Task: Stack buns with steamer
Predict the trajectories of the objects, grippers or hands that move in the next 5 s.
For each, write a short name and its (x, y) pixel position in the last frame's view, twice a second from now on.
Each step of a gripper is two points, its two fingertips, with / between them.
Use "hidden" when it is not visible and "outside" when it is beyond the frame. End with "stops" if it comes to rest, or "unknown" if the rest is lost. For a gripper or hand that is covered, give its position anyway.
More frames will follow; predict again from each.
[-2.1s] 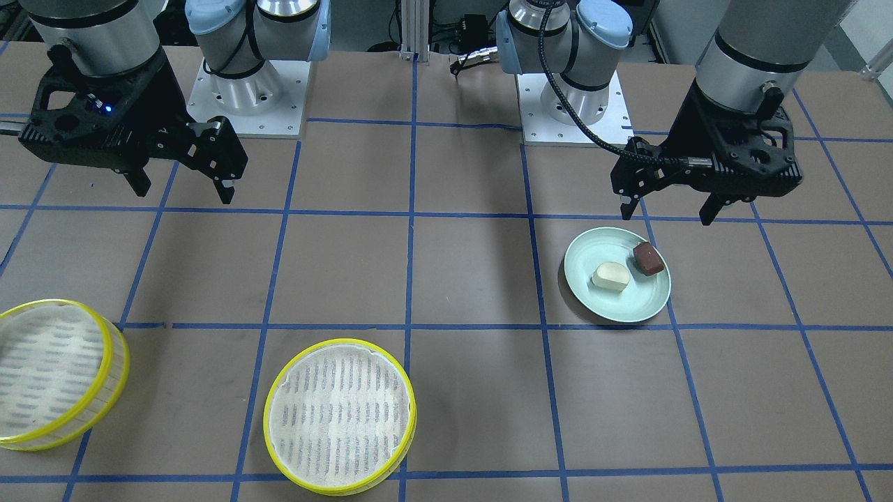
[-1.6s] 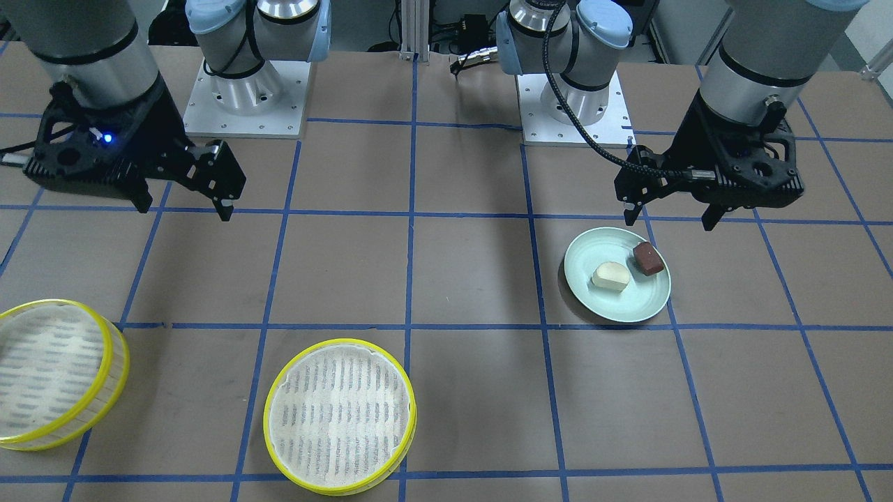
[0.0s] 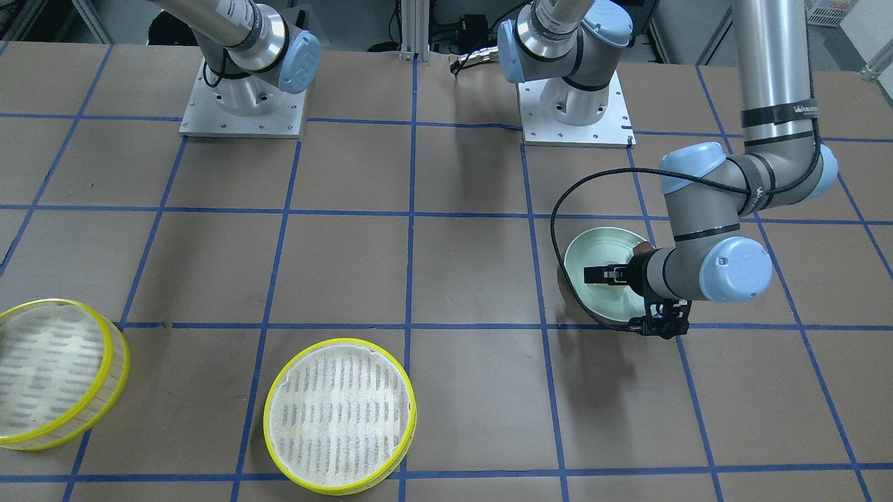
white bun: (610, 276) (610, 276) (576, 296) (517, 330) (459, 364) (414, 386) (384, 394) (376, 402) (375, 410) hidden hidden
yellow-rimmed steamer tray: (49, 374) (49, 374) (46, 372) (42, 369) (38, 366) (41, 359) (50, 349) (84, 345) (130, 345) (239, 369) (312, 386)
robot's left gripper: (634, 274)/(590, 275) (625, 281)/(593, 281) (619, 296)/(614, 296) (584, 339)/(579, 340) (491, 385)/(488, 385) (408, 400)/(405, 400) (381, 403)/(377, 403) (397, 411)/(357, 413) (460, 412)/(412, 414) (568, 367)/(514, 370) (656, 302)/(601, 307)
robot's right gripper: outside outside outside outside outside outside outside outside (63, 328)/(57, 327) (183, 344)/(178, 343) (257, 365)/(252, 364)

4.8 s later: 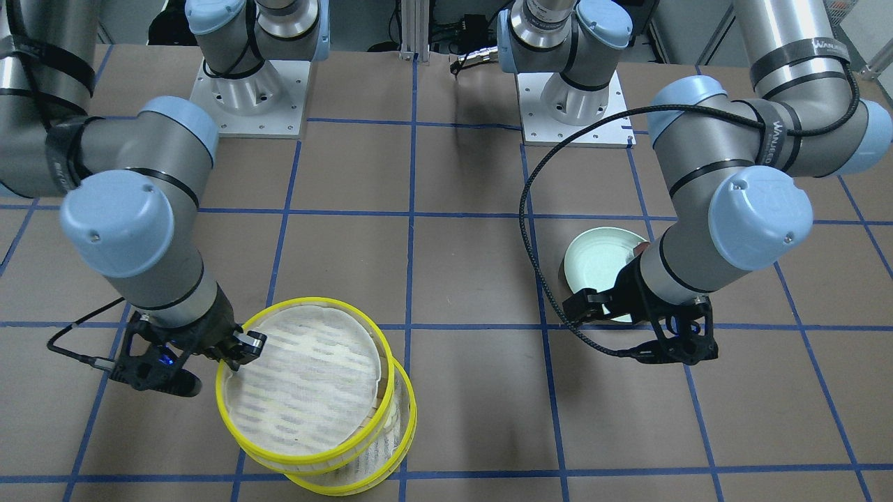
brown bun: (647, 258) (647, 258) (647, 258) (645, 259) (642, 260) (618, 281) (590, 302) (500, 339) (427, 366) (384, 377) (371, 385)
yellow-rimmed steamer tray: (306, 383) (323, 390) (335, 396) (335, 403) stops
robot's left gripper: (623, 323)/(568, 327) (679, 283)/(629, 285) (672, 260)/(629, 272) (664, 250)/(628, 272) (651, 256)/(633, 267) (645, 272)/(640, 276) (601, 303)/(598, 306) (515, 354)/(513, 357) (418, 369)/(416, 372) (385, 379)/(382, 383) (390, 369)/(365, 392)
robot's right gripper: (233, 361)/(228, 360) (269, 369)/(264, 368) (271, 373)/(266, 372) (270, 378)/(265, 377) (273, 386)/(263, 384) (285, 390)/(249, 381) (279, 343)/(217, 331) (257, 215)/(184, 210) (248, 190)/(171, 189) (249, 203)/(172, 203) (251, 206)/(175, 206)

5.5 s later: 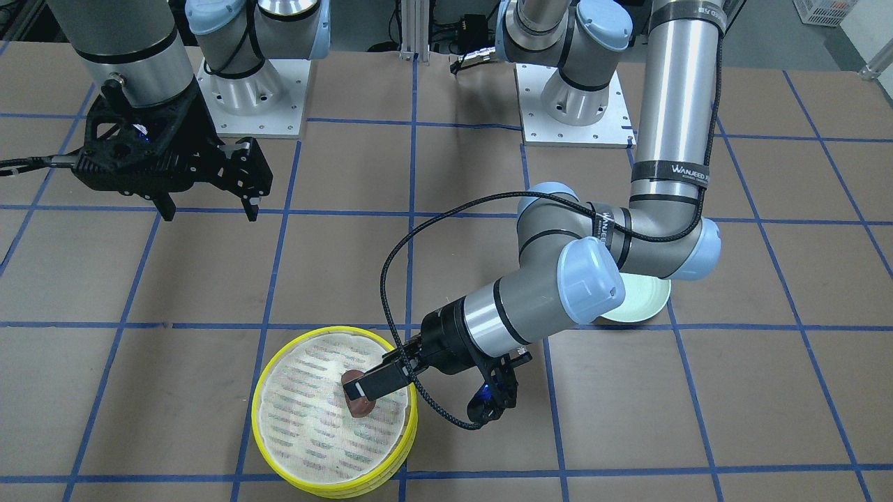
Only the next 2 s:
robot's left gripper: (385, 364)/(349, 393) (411, 379)/(369, 403) (513, 362)/(461, 376) (643, 301)/(579, 307) (682, 235)/(613, 240)

